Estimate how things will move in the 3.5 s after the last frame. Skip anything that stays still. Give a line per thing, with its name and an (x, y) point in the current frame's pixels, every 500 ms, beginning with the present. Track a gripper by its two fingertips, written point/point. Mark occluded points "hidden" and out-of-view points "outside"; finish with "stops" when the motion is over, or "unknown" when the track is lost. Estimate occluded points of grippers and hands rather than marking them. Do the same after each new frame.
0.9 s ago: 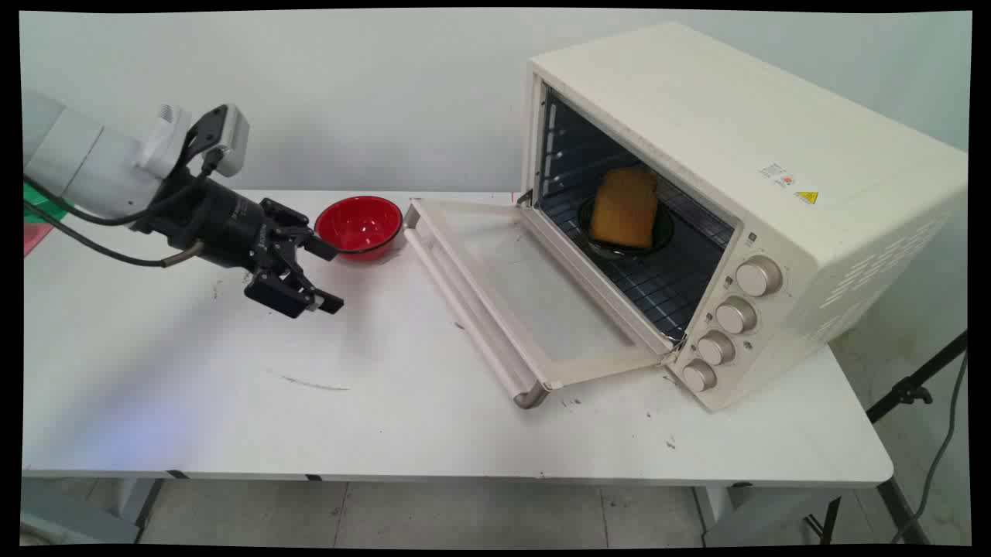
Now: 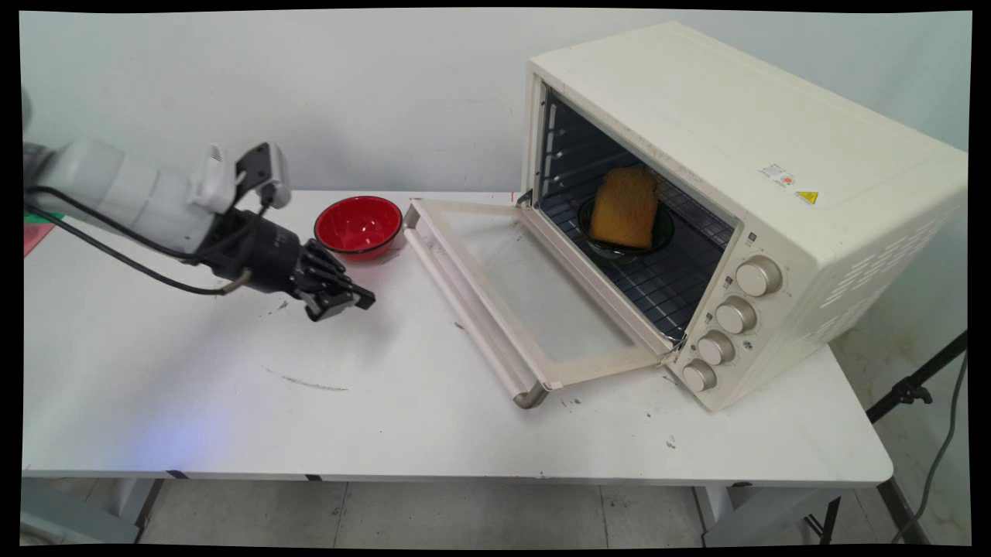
glass oven door with handle: (530, 289) (530, 289) (530, 289) (530, 289) (531, 286) (537, 277) (550, 258) (566, 238)
black robot gripper: (372, 296)/(369, 303) (408, 309)/(403, 316) (437, 319)/(432, 326) (456, 323)/(452, 331) (472, 319)/(468, 327) (486, 305)/(482, 313) (506, 273)/(502, 281) (529, 241)/(524, 248)

